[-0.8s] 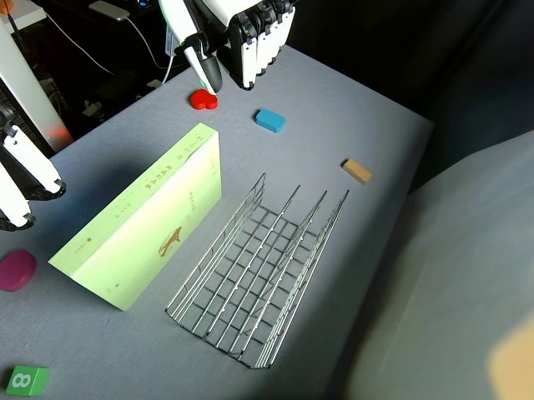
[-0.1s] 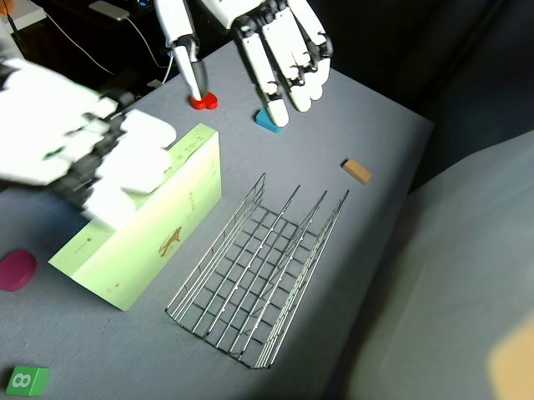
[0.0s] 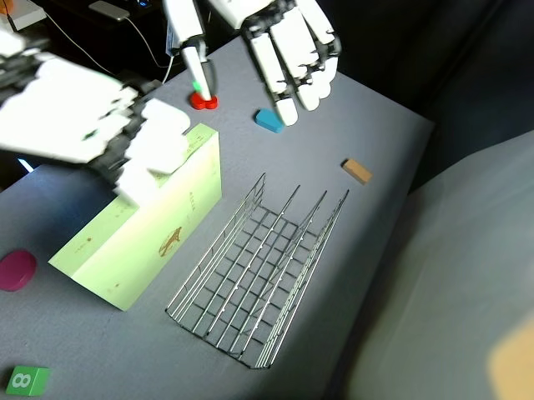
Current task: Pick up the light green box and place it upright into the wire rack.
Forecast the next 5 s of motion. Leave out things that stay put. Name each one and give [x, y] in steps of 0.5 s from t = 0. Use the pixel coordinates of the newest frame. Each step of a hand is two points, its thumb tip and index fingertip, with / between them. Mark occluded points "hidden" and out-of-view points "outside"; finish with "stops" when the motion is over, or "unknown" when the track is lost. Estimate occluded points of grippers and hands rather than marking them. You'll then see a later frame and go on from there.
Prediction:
light green box: [143, 219] [143, 219] [143, 219] [143, 219] [143, 219] [140, 219] [129, 211] [153, 207] [186, 205] [219, 203] [230, 217]
left white robot hand: [125, 112]/[185, 122] [117, 154]/[217, 177] [128, 160]/[228, 175] [134, 167]/[227, 182] [137, 174]/[219, 194] [138, 178]/[189, 197] [124, 162]/[183, 185] [145, 157]/[210, 179] [176, 156]/[244, 175] [207, 154]/[277, 172] [219, 174]/[280, 189]
right white robot hand: [208, 99]/[290, 123] [238, 103]/[320, 125] [258, 103]/[338, 120] [268, 102]/[345, 118] [271, 102]/[345, 118] [274, 98]/[349, 113] [274, 97]/[348, 112] [274, 97]/[347, 111] stops

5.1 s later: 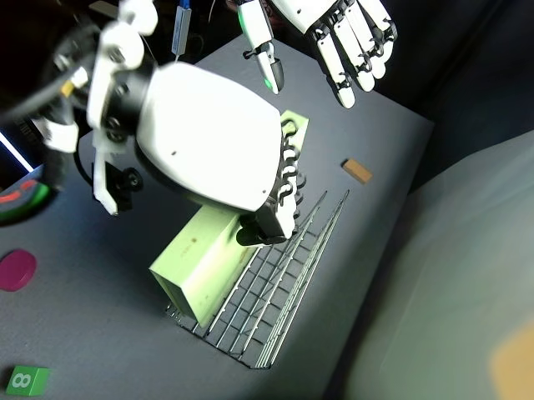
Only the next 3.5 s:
light green box: [231, 221] [233, 231] [235, 242] [236, 245] [235, 244] [227, 242] [229, 242] [232, 243]
left white robot hand: [221, 179]/[279, 193] [224, 192]/[278, 208] [226, 204]/[276, 224] [225, 208]/[280, 228] [216, 203]/[296, 225] [190, 190]/[288, 212] [117, 204]/[215, 225] [44, 218]/[141, 237]
right white robot hand: [277, 93]/[349, 107] [265, 96]/[339, 112] [253, 99]/[330, 118] [235, 107]/[311, 129] [224, 112]/[301, 135] [217, 115]/[292, 138] [217, 114]/[281, 130] [218, 113]/[269, 121]

